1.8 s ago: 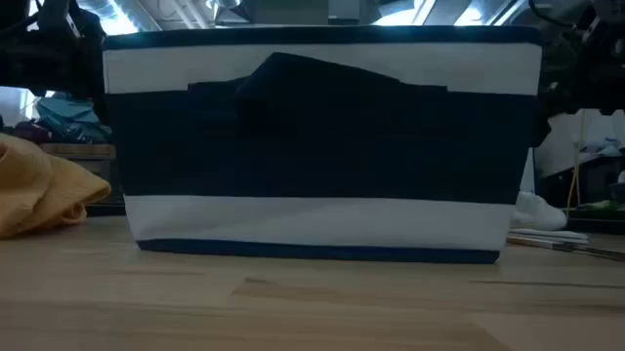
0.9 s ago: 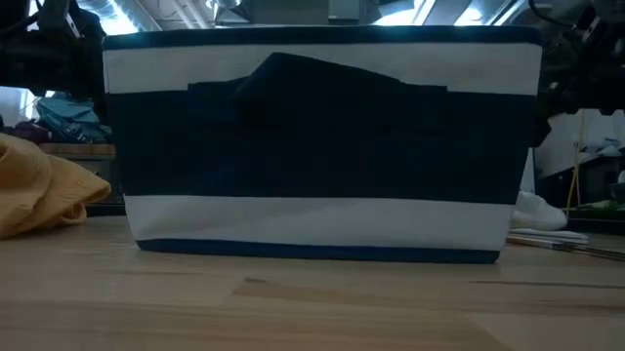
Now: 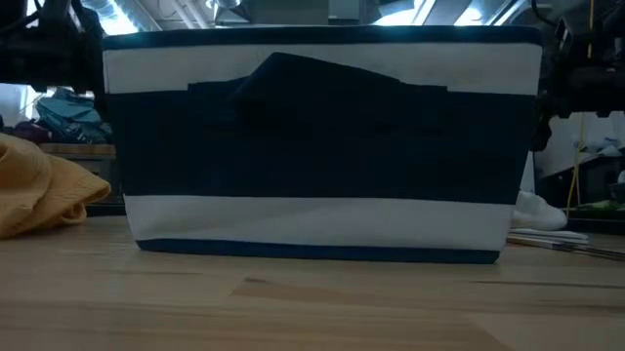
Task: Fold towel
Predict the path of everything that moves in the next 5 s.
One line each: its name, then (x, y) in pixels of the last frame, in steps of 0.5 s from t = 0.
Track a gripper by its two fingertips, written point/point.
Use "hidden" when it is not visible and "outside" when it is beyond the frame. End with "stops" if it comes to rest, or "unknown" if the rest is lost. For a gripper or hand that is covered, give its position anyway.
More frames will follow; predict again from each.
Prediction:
left gripper: (168, 102)/(178, 102) (158, 98)/(168, 98) (125, 68)/(136, 68) (102, 42)/(112, 40) (87, 28)/(96, 27) (65, 36)/(73, 36) (20, 111)/(28, 111) (9, 126)/(21, 126) (0, 135)/(18, 135) (2, 143)/(30, 141) (2, 151)/(29, 151)

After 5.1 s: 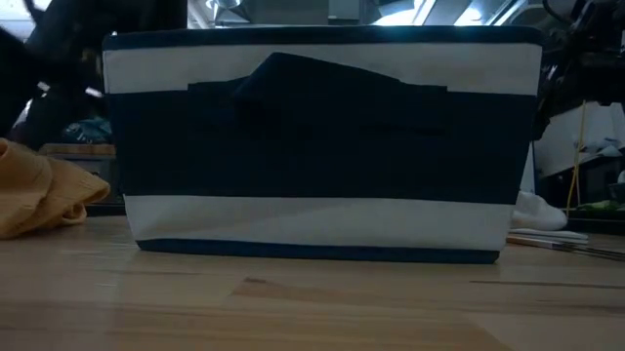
orange towel: (39, 189) (43, 182) (67, 159) (91, 150) (114, 144) (125, 135) (136, 126) (150, 116) (173, 108) (196, 104) (218, 102)
left gripper: (0, 150)/(20, 154) (10, 135)/(22, 136) (76, 83)/(84, 83) (148, 35)/(156, 35) (163, 18)/(170, 18) outside outside outside outside outside outside
right gripper: (464, 117)/(474, 121) (462, 116)/(472, 121) (450, 105)/(460, 116) (406, 72)/(415, 96) (350, 39)/(354, 73) (328, 21)/(329, 56) (305, 4)/(303, 40) (275, 6)/(281, 49) (256, 4)/(266, 54) (253, 0)/(265, 51) (261, 0)/(269, 41)

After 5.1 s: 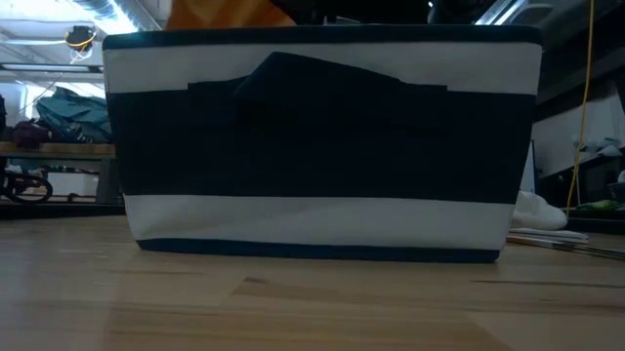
orange towel: (221, 101) (237, 96) (254, 88) (243, 85) (231, 85) (223, 89) (213, 94) (188, 103) (163, 113) (146, 125) (146, 137)
left gripper: outside outside outside outside outside outside outside outside outside (143, 24)/(149, 24) (145, 64)/(152, 64)
right gripper: (262, 0)/(270, 39) (281, 0)/(285, 14) (309, 8)/(318, 14) (302, 14)/(310, 18) (289, 22)/(297, 24) (275, 32)/(282, 34) (281, 32)/(289, 34) (300, 29)/(308, 31) (319, 25)/(327, 29) (338, 26)/(346, 30) (373, 68)/(381, 70)

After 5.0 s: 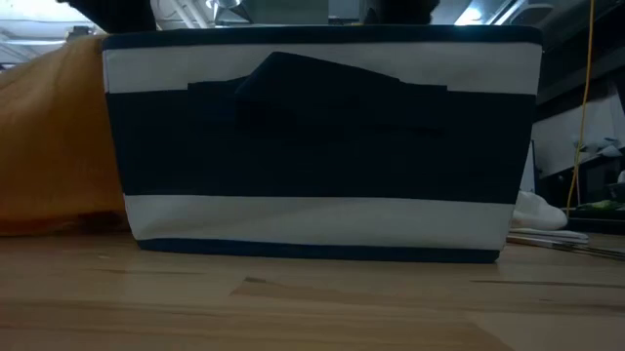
orange towel: (146, 137) (151, 143) (151, 144) (151, 144) (151, 144) (146, 140) (129, 129) (122, 123) (118, 120) (115, 117) (108, 111)
navy and white striped fabric bin: (323, 142) (323, 142) (323, 142) (323, 142) (323, 142) (321, 141) (293, 133) (286, 131) stops
left gripper: (145, 64)/(152, 64) (199, 100)/(217, 100) (227, 122)/(256, 122) (229, 127)/(264, 127) (225, 132)/(259, 132) (188, 128)/(218, 128) (156, 117)/(181, 117) (152, 113)/(168, 113) (142, 84)/(155, 84) (129, 50)/(140, 50) outside
right gripper: (373, 68)/(381, 70) (392, 101)/(404, 101) (393, 119)/(412, 119) (391, 121)/(410, 121) (387, 121)/(406, 121) (390, 121)/(408, 121) (393, 119)/(404, 119) (393, 117)/(403, 117) (385, 101)/(395, 101) (376, 80)/(386, 80) (355, 55)/(365, 55)

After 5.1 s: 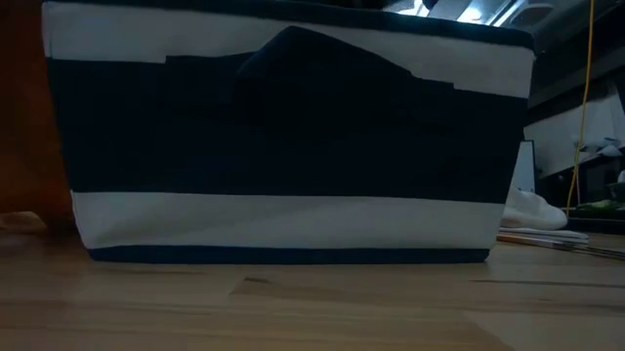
right gripper: (347, 49)/(356, 49) (317, 34)/(327, 34) (298, 29)/(308, 29) (282, 29)/(291, 29) (271, 29)/(280, 29) (265, 29)/(274, 29) (264, 37)/(273, 37) (262, 39)/(271, 39) (259, 39)/(269, 39) (254, 34)/(264, 34) (254, 34)/(264, 34)

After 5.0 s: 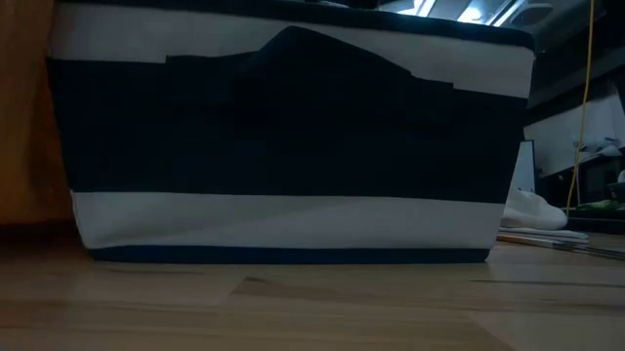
orange towel: (98, 113) (98, 113) (98, 114) (98, 117) (98, 118) (98, 118) (98, 119) (87, 139) (84, 146) stops
navy and white striped fabric bin: (285, 131) (285, 131) (285, 131) (285, 131) (285, 131) (285, 131) (285, 131) (275, 126) stops
right gripper: (254, 34)/(264, 34) (254, 37)/(264, 37) (255, 42)/(265, 42) (259, 49)/(269, 49) (260, 55)/(270, 55) (262, 62)/(272, 62) (264, 68)/(273, 68) (267, 76)/(276, 76) (277, 78)/(290, 78) (321, 74)/(338, 74) (371, 68)/(391, 68)

